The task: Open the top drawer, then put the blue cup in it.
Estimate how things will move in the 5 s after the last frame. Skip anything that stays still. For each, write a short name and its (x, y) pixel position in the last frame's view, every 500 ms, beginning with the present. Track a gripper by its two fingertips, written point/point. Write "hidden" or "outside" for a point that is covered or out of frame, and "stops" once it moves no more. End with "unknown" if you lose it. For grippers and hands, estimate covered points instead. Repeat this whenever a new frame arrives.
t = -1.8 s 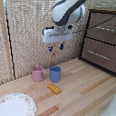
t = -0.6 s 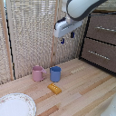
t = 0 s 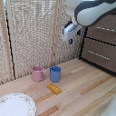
gripper: (78, 34)/(71, 42) (80, 30)/(73, 39) (82, 29)/(76, 39) (84, 30)/(79, 40) (92, 29)/(87, 39) (103, 24)/(98, 35) (110, 23)/(105, 34) (110, 25)/(105, 35) (107, 28)/(105, 33) (104, 29)/(104, 31) (101, 30)/(100, 32)

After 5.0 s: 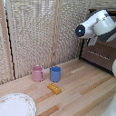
brown fabric drawer with metal handle: (102, 29) (100, 30) (97, 33) stops
gripper: (101, 30)/(100, 32) (96, 32)/(96, 33) (91, 35)/(90, 37) (91, 33)/(90, 37) (91, 30)/(87, 40) (92, 33)/(86, 43) (92, 40)/(85, 49) (85, 47)/(78, 55) (77, 54)/(70, 61) (70, 59)/(63, 65) (65, 58)/(58, 63)

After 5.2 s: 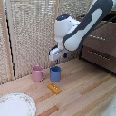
blue cup: (55, 74) (55, 74) (55, 74) (55, 73) (54, 72) (54, 73) (54, 70) (57, 60) (61, 50) (65, 42) (69, 37)
gripper: (65, 57)/(58, 62) (66, 57)/(58, 61) (66, 64)/(58, 68) (64, 67)/(56, 72) (63, 68)/(56, 72) (61, 70)/(58, 72) (59, 68)/(59, 68) (62, 57)/(61, 57) (66, 47)/(66, 47) (72, 39)/(71, 39) (75, 35)/(74, 35)

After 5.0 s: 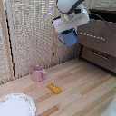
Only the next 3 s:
blue cup: (69, 37) (73, 30) (79, 17) (82, 9) (88, 2) (97, 2) (102, 8)
gripper: (75, 35)/(74, 35) (79, 28)/(79, 28) (85, 15)/(84, 16) (87, 7)/(86, 7) outside outside (113, 2)/(113, 2)

